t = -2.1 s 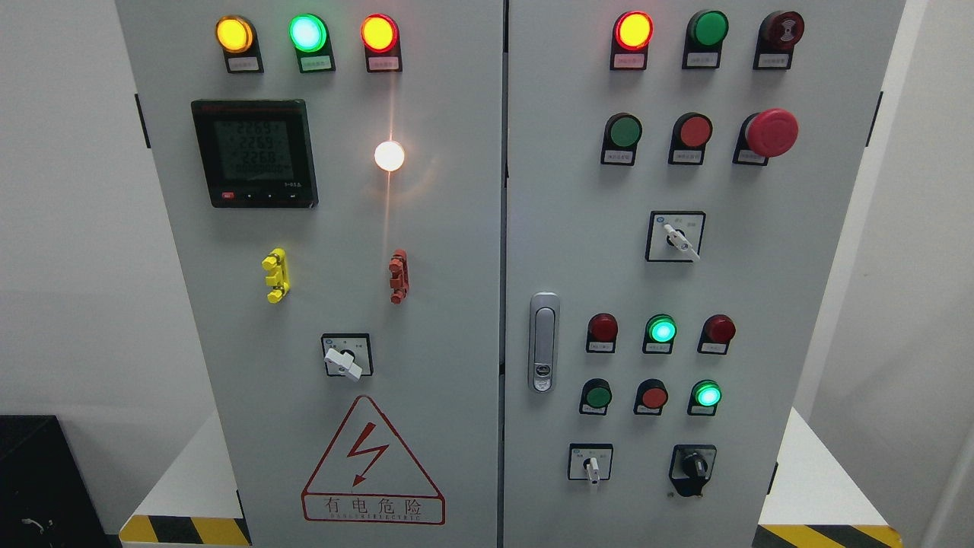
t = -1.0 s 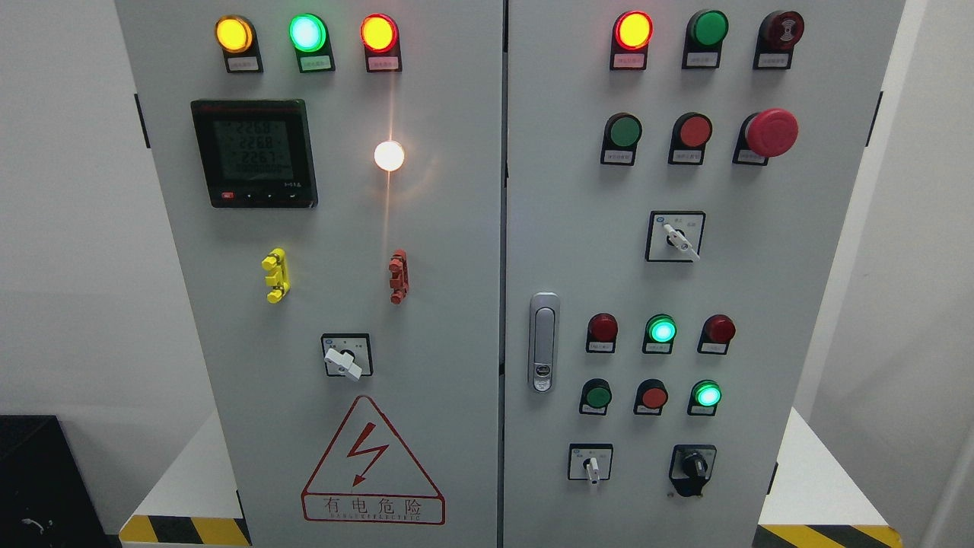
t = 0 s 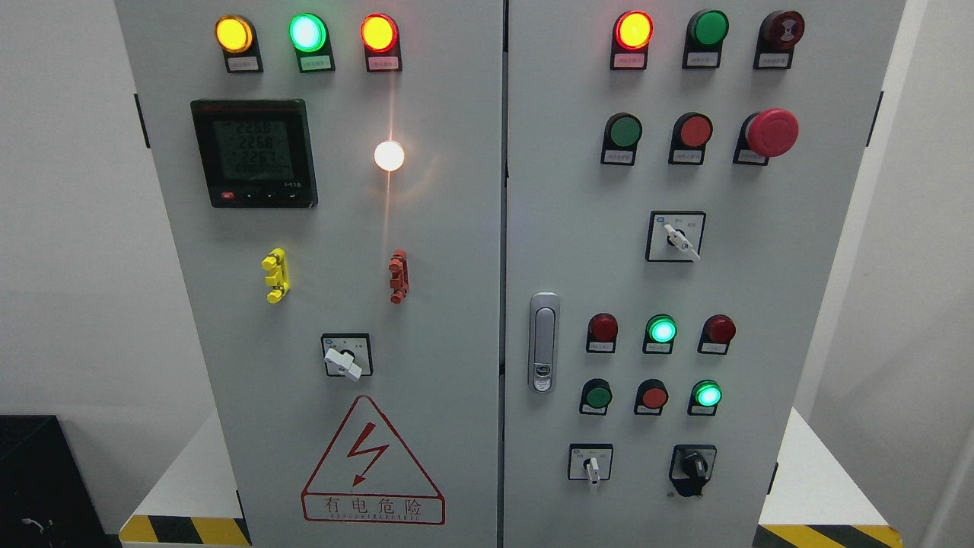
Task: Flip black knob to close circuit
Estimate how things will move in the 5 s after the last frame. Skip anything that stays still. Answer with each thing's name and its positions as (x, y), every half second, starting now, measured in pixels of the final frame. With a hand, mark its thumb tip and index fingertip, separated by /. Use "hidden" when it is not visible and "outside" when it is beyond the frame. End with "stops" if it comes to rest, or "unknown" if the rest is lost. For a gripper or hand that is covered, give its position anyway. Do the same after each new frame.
right robot hand: outside outside outside outside outside outside (659, 545)/(720, 539) (671, 514)/(724, 533) (673, 495)/(727, 525) (677, 493)/(732, 522) (679, 489)/(733, 518)

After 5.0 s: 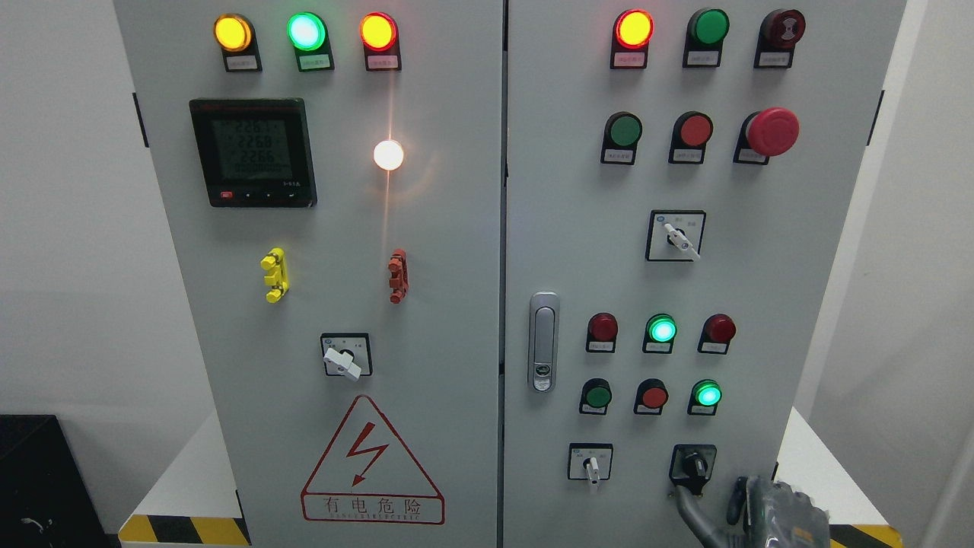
right robot hand: (679, 489)/(734, 518) (682, 484)/(734, 513) (683, 483)/(735, 512) (683, 483)/(735, 511) (687, 484)/(740, 512) (694, 487)/(747, 514) (705, 489)/(757, 517) stops

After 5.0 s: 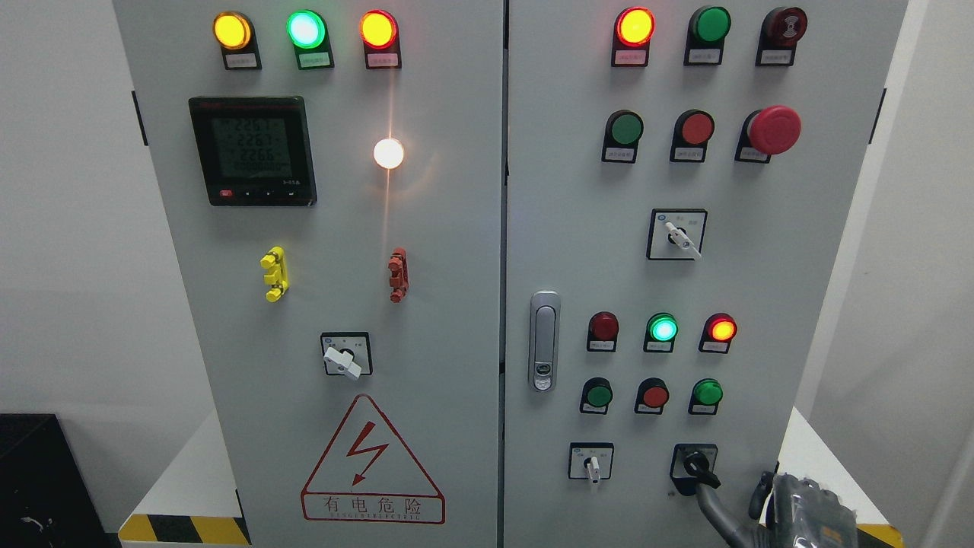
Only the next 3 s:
right robot hand: (703, 487)/(753, 515) (692, 486)/(744, 513) (679, 504)/(730, 526) (666, 523)/(715, 538) (665, 535)/(710, 538) (672, 541)/(710, 529) (679, 546)/(711, 519)

